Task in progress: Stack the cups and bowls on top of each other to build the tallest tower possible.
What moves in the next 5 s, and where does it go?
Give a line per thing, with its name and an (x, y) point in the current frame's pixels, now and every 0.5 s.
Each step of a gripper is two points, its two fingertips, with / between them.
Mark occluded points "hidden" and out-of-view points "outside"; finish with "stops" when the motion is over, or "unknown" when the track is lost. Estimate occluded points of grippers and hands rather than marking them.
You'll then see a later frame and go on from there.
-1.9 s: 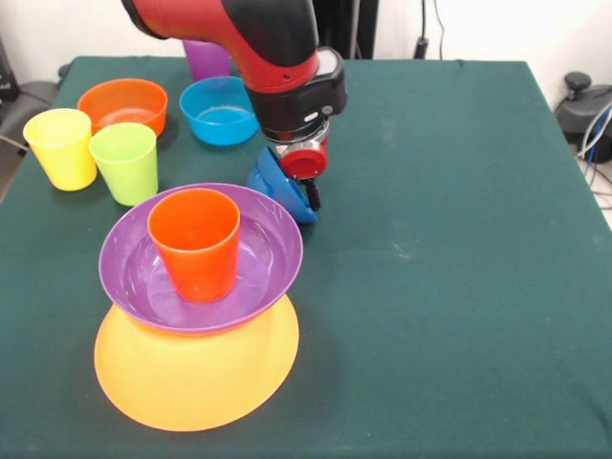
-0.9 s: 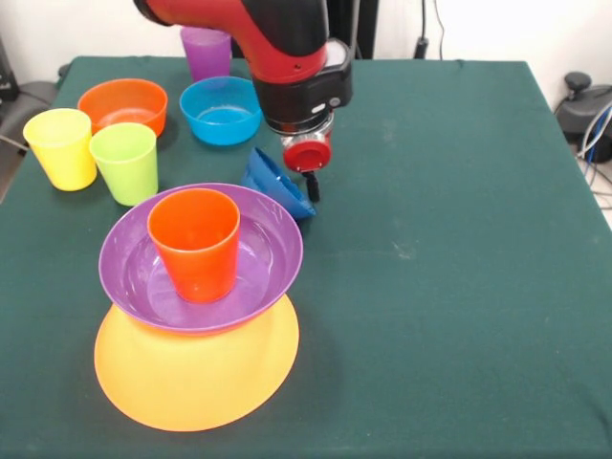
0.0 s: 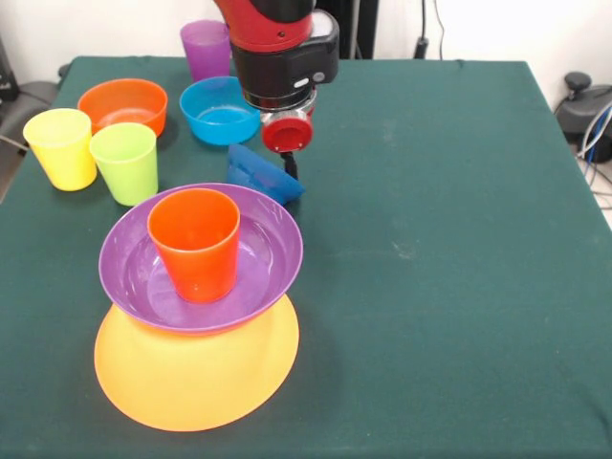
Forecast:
dark blue bowl: (263, 178) (265, 179) (267, 181) (269, 185) (268, 180) (265, 179) (246, 177) (232, 179) stops
gripper: (289, 182)/(285, 160) (281, 189)/(278, 166) (272, 186)/(270, 163) (259, 167)/(257, 145) (249, 166)/(248, 143) (244, 168)/(242, 146) (228, 173)/(227, 151) (204, 205)/(202, 187) (213, 219)/(210, 201) (198, 216)/(198, 198) (175, 189)/(178, 170)

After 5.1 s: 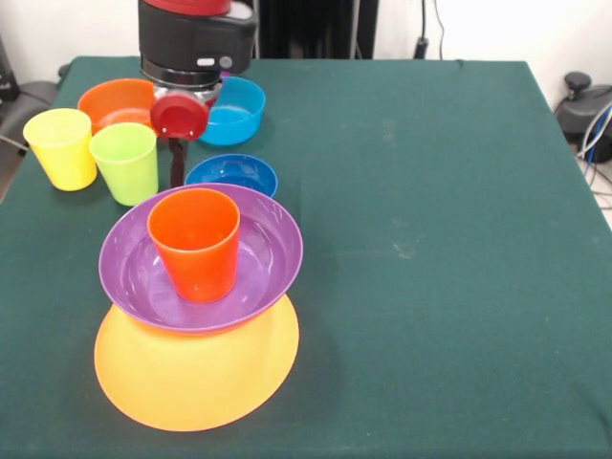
dark blue bowl: (231, 182) (231, 182) (231, 182) (231, 182) (231, 182) (235, 182) (266, 190) (251, 211) (241, 214) (223, 208) hidden
gripper: (174, 185)/(177, 166) (190, 178)/(192, 159) (227, 177)/(227, 158) (239, 173)/(239, 154) (247, 176)/(247, 157) (264, 180)/(264, 160) (269, 188)/(268, 176) (257, 203)/(257, 203) (252, 214)/(249, 203) (249, 201)/(246, 184) (246, 182)/(243, 164)

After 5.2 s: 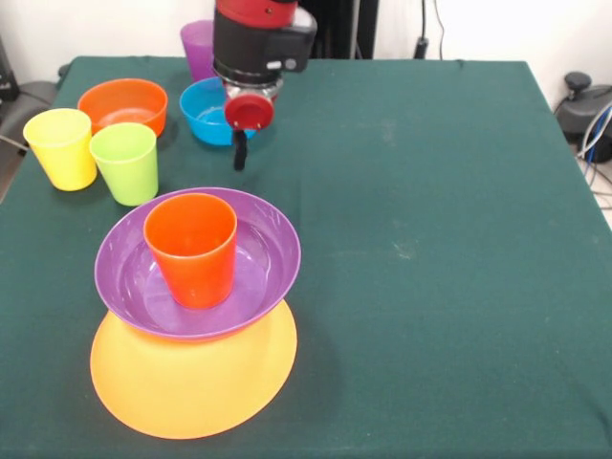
light blue translucent bowl: (223, 111) (223, 111) (223, 111) (223, 111) (223, 111) (223, 111) (223, 111) (223, 111) (226, 107) (240, 90) (248, 82)
gripper: (237, 167)/(235, 148) (221, 133)/(220, 113) (181, 106)/(185, 87) (114, 98)/(126, 81) (133, 103)/(144, 86) (181, 121)/(188, 103) (215, 141)/(218, 123) (228, 130)/(230, 111) (243, 125)/(244, 106) (260, 136)/(259, 118) (256, 117)/(256, 114)

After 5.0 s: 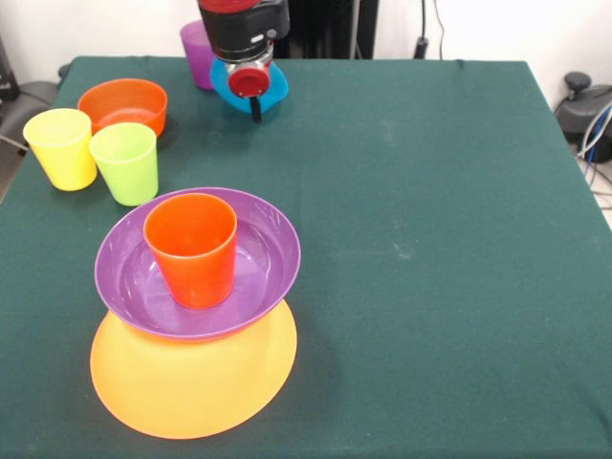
light blue translucent bowl: (248, 82) (249, 81) (252, 73) (249, 58) (239, 62) (228, 77) (218, 89) (216, 100) (219, 107) (219, 105) (211, 102)
gripper: (256, 117)/(256, 114) (258, 112)/(258, 111) (260, 100)/(260, 100) (256, 86)/(256, 86) (245, 88)/(245, 88) (231, 106)/(231, 106) (221, 117)/(221, 117) (218, 130)/(218, 130) (225, 139)/(225, 139) (223, 136)/(223, 136) (214, 129)/(214, 129)

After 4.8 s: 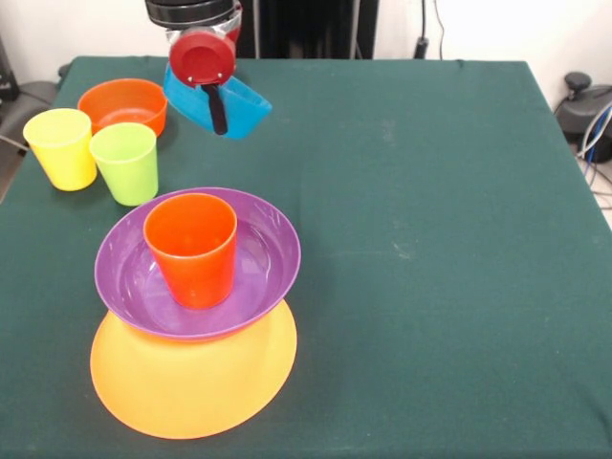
light blue translucent bowl: (215, 99) (205, 105) (189, 109) (171, 100) (153, 93) (136, 108) (128, 126) (133, 141) (142, 150) (131, 157) (117, 163)
gripper: (220, 128)/(220, 128) (207, 132)/(207, 132) (188, 136)/(188, 136) (169, 129)/(169, 129) (149, 122)/(149, 122) (127, 133)/(127, 133) (115, 160)/(115, 160) (123, 178)/(123, 178) (135, 190)/(135, 190) (122, 194)/(122, 194) (101, 203)/(101, 203)

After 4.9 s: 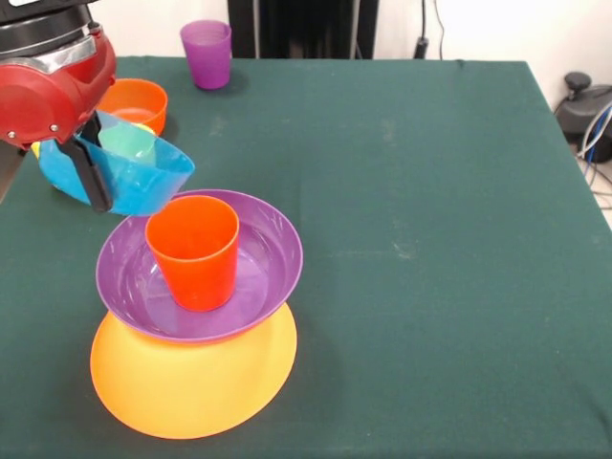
light blue translucent bowl: (117, 163) (122, 163) (142, 154) (124, 172) (147, 184) (200, 156) (213, 144) (202, 167) (204, 167) (200, 163) (188, 162)
gripper: (102, 203)/(102, 203) (109, 206)/(109, 206) (131, 196)/(131, 196) (111, 215)/(111, 215) (130, 234)/(130, 234) (201, 198)/(201, 198) (211, 192)/(211, 192) (199, 214)/(199, 214) (204, 214)/(204, 214) (207, 208)/(207, 208) (191, 208)/(191, 208)

